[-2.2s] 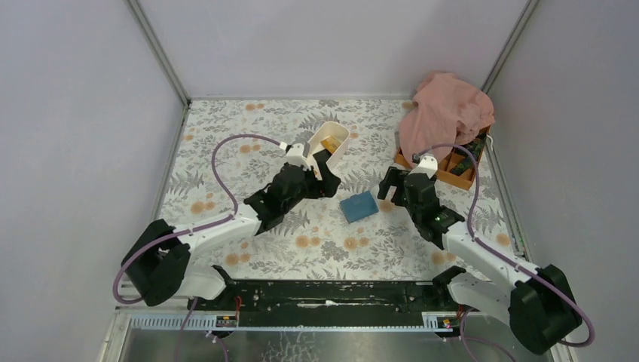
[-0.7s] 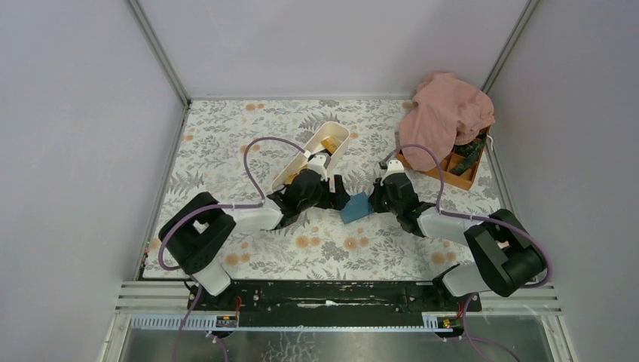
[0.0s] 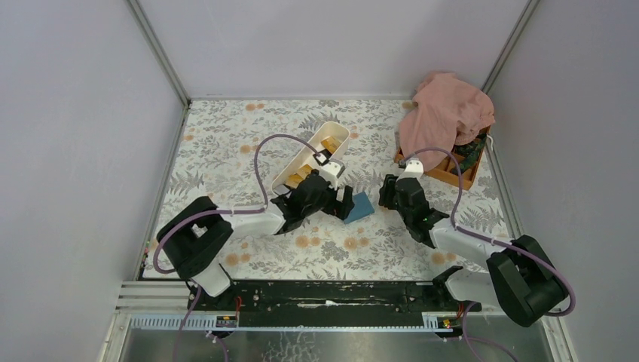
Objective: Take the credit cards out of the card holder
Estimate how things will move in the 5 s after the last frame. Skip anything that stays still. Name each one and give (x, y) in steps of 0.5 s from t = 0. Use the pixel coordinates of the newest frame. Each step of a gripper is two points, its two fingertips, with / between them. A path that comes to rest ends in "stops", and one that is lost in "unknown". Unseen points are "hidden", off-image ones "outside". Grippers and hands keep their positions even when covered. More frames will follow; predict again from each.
robot's left gripper: (332, 192)/(352, 202) (341, 200)/(357, 218) (349, 204)/(356, 213) (356, 207)/(357, 208) (371, 216)/(372, 216) (355, 197)/(359, 199) (320, 187)/(334, 191) (331, 193)/(331, 193) (336, 197)/(337, 197) (349, 204)/(350, 205) (334, 198)/(354, 206)
robot's right gripper: (381, 190)/(393, 190) (388, 188)/(400, 189) (388, 189)/(400, 191) (393, 187)/(405, 189) (400, 186)/(412, 189) (400, 189)/(412, 192) (391, 191)/(395, 191) (381, 195)/(381, 195) (374, 202)/(374, 202) (373, 197)/(373, 197) (367, 197)/(377, 195)

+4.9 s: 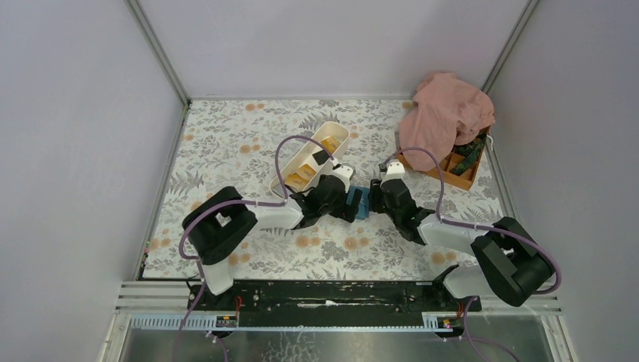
robot's left gripper: (335, 199)/(355, 208) (329, 195)/(348, 201) (326, 196)/(345, 201) (327, 196)/(346, 201) (327, 196)/(346, 201) (327, 196)/(346, 201) (323, 194)/(342, 199) (321, 190)/(341, 195) stops
robot's right gripper: (369, 195)/(379, 194) (356, 202)/(368, 198) (354, 198)/(363, 195) (358, 193)/(358, 193) (361, 196)/(361, 196) (371, 195)/(371, 195) (384, 196)/(384, 196) (388, 194)/(396, 195) (394, 192)/(396, 192) (373, 195)/(373, 195) (380, 194)/(380, 194)

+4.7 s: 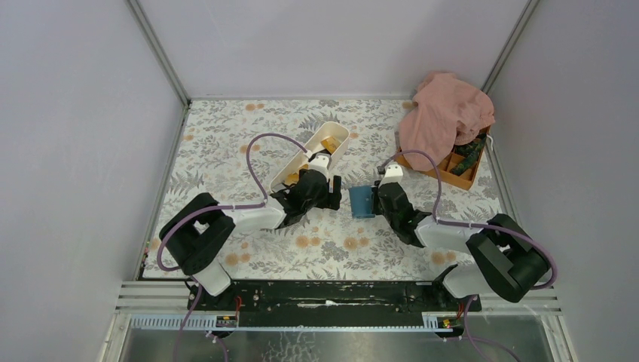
blue card holder: (363, 202) (362, 202) (357, 202) (350, 202) (342, 202) (335, 201) (333, 200) (329, 202) stops
robot's left gripper: (320, 191)/(340, 195) (320, 191)/(339, 195) (320, 191)/(339, 195) (318, 190)/(338, 194) (304, 179)/(325, 181) (301, 178)/(323, 180) (295, 178)/(317, 178) (294, 177)/(315, 177) (287, 175)/(307, 174) stops
robot's right gripper: (374, 195)/(374, 195) (378, 197)/(378, 197) (371, 198)/(371, 198) (361, 195)/(361, 195) (341, 195)/(343, 194) (326, 199)/(328, 199) (326, 202)/(328, 201) (323, 202)/(325, 201) (308, 215)/(310, 214) (329, 218)/(331, 217) (332, 210)/(342, 206)

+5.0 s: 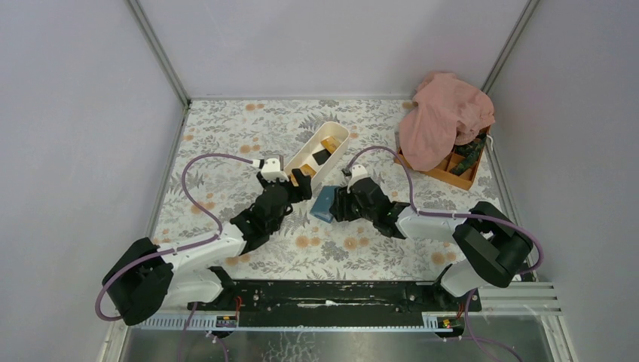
blue card holder: (324, 204) (324, 204) (324, 204) (324, 204) (338, 198) (349, 192) hidden (348, 201) (347, 206) (345, 211) (345, 213)
robot's left gripper: (289, 177)/(309, 176) (291, 179)/(310, 178) (291, 179)/(311, 178) (293, 179)/(312, 179) (293, 180)/(312, 179) (293, 180)/(312, 179) (293, 180)/(313, 179) (291, 179)/(311, 178) (292, 178)/(312, 177) (295, 179)/(314, 178) (317, 184)/(322, 185)
robot's right gripper: (331, 209)/(342, 206) (325, 204)/(336, 201) (320, 200)/(331, 198) (321, 203)/(331, 202) (331, 201)/(331, 201) (348, 192)/(348, 192) (355, 204)/(355, 204) (339, 219)/(350, 212) (326, 234)/(343, 224) (321, 243)/(341, 232) (323, 233)/(342, 222)

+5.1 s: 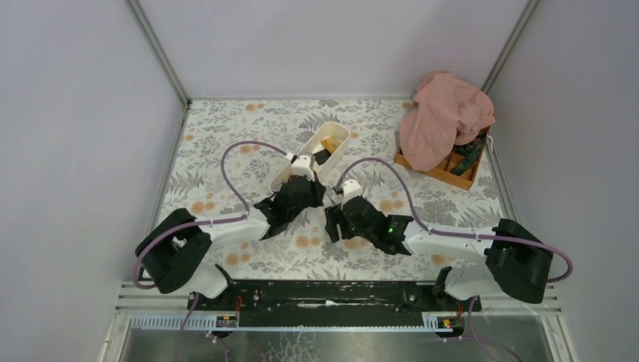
robot's left gripper: (325, 187)/(325, 187) (330, 190)/(333, 190) (345, 204)/(347, 204) (326, 222)/(339, 223) (327, 214)/(342, 215) (329, 211)/(344, 212) (330, 209)/(344, 211) (330, 209)/(345, 210) (330, 208)/(345, 210) (329, 210)/(344, 211) (327, 218)/(341, 218)
robot's right gripper: (327, 227)/(344, 219) (327, 234)/(340, 227) (327, 238)/(338, 232) (330, 238)/(344, 231) (345, 210)/(357, 206) (363, 200)/(363, 200) (371, 214)/(371, 214) (366, 214)/(366, 214) (356, 213)/(356, 213) (352, 212)/(363, 210) (354, 218)/(366, 216)

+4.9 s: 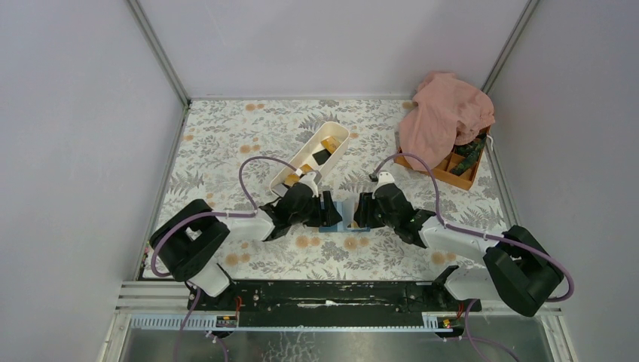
blue card holder: (344, 216) (344, 216) (345, 216) (345, 216) (341, 215) (329, 210) (323, 207) (323, 203) (323, 203) (324, 203) (332, 206)
robot's left gripper: (327, 217)/(341, 217) (328, 218)/(342, 218) (328, 218)/(342, 218) (329, 219)/(343, 219) (327, 216)/(341, 217) (322, 219)/(337, 220) (314, 209)/(328, 211) (309, 212)/(324, 213) (306, 210)/(321, 211) (301, 213)/(317, 213) (301, 214)/(317, 215)
robot's right gripper: (354, 216)/(366, 215) (353, 220)/(363, 218) (351, 219)/(359, 217) (351, 215)/(353, 214) (357, 217)/(364, 216) (343, 220)/(350, 218) (328, 221)/(332, 220) (333, 215)/(333, 215) (327, 207)/(327, 207) (313, 205)/(313, 205) (330, 209)/(330, 209)

